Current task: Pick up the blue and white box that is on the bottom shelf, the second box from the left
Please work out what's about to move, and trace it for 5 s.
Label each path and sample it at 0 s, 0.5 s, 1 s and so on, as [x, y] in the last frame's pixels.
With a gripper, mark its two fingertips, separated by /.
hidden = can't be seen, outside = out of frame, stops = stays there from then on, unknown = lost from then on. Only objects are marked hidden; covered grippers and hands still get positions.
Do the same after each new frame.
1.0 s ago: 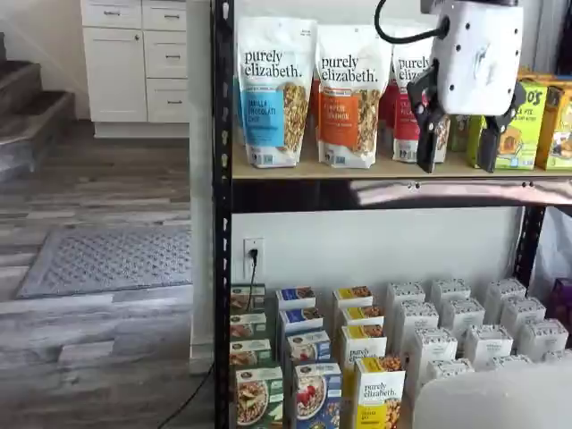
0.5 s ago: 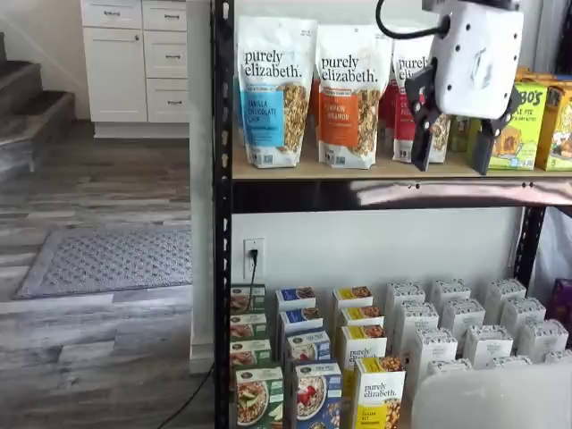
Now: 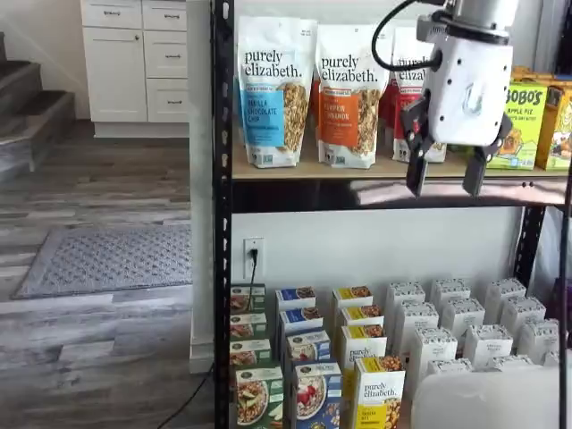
robot gripper: [416, 196]/[473, 196] [401, 225]/[457, 226] [380, 247]/[433, 248] [361, 267]/[410, 267] [344, 291]/[391, 291] [332, 314]/[378, 314] [323, 330]/[367, 331] [317, 343]/[361, 343] [318, 351]/[360, 351] stops

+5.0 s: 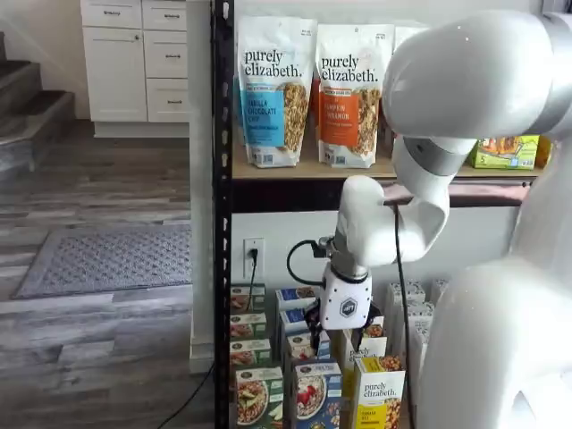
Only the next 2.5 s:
robot gripper: [316, 354]/[357, 352] [310, 358]/[351, 357] [308, 366]/[349, 364] [311, 373]/[350, 370] [311, 378]/[350, 374] [307, 376]/[346, 374]

